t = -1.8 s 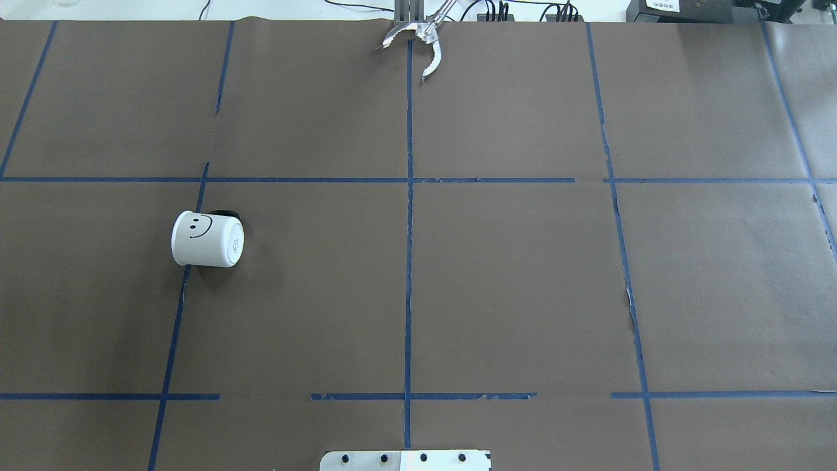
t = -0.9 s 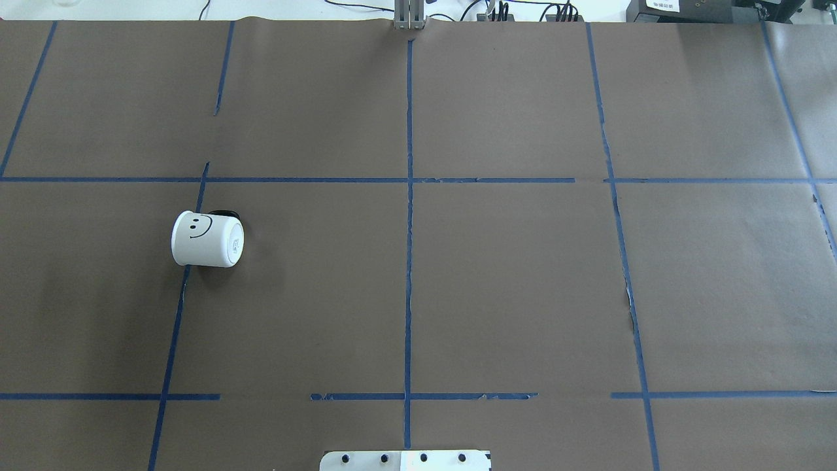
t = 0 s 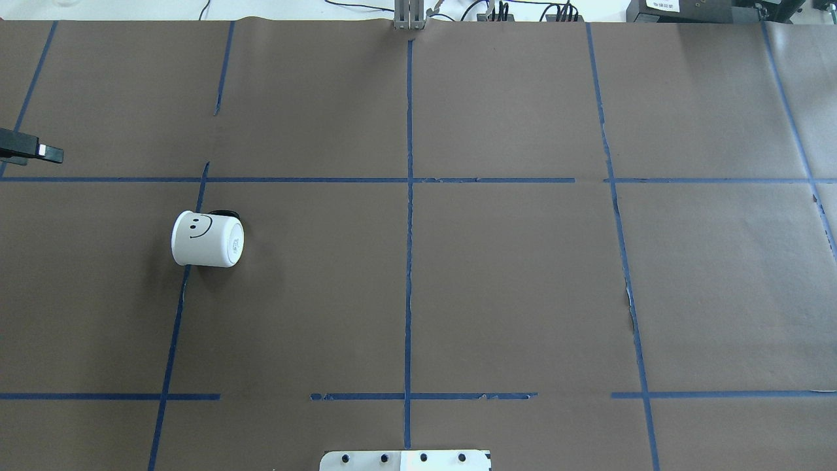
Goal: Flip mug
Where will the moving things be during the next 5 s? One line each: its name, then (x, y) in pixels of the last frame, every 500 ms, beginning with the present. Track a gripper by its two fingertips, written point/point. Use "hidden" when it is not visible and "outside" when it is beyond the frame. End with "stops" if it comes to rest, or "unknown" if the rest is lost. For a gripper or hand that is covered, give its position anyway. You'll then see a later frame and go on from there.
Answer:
white smiley mug with black handle: (208, 239) (208, 239) (208, 239) (208, 239) (208, 239) (208, 240) (220, 249) (237, 254) (280, 231) (334, 197) (369, 199)
robot's left gripper: (24, 159)/(58, 158) (71, 180)/(98, 170) (126, 201)/(144, 183) (163, 217)/(172, 195) (186, 226)/(195, 203) (195, 225)/(203, 206) (211, 221)/(212, 219) (233, 233)/(234, 230) (280, 204)/(282, 201) (343, 160)/(346, 157) (384, 169)/(388, 167)

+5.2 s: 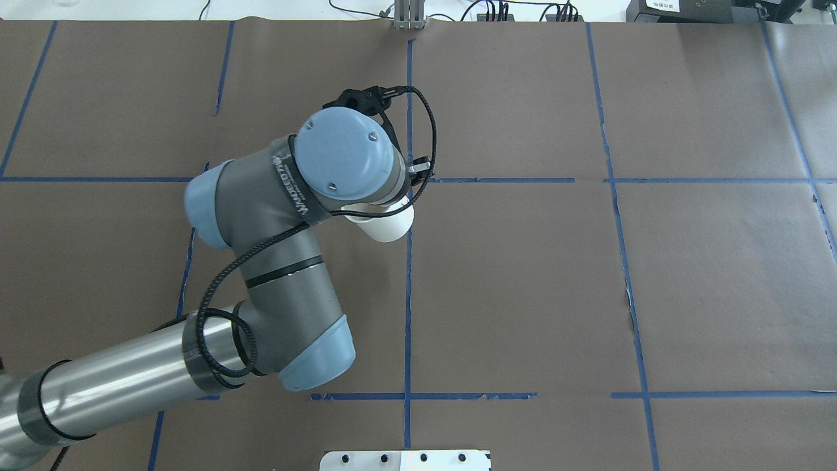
white smiley mug with black handle: (381, 211) (399, 225) hidden (404, 241) (406, 244) (408, 248) hidden (408, 250) stops
robot's left gripper: (395, 187)/(399, 185) (416, 204)/(420, 203) (417, 223)/(421, 223) (422, 228)/(426, 228) (421, 233)/(430, 232) (409, 238)/(450, 231) (409, 227)/(460, 221) (375, 189)/(432, 188) (304, 143)/(364, 149) (211, 94)/(269, 110) (113, 94)/(164, 113)

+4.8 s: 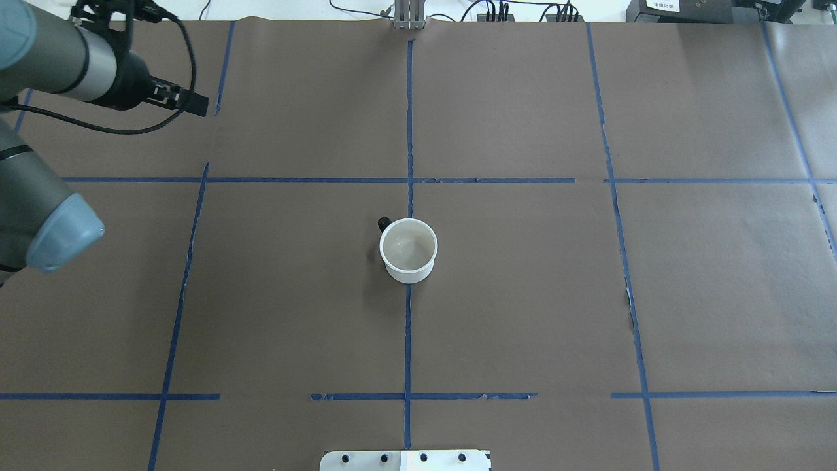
robot's left gripper: (147, 91)/(200, 108) (43, 97)/(92, 117) outside outside outside outside stops

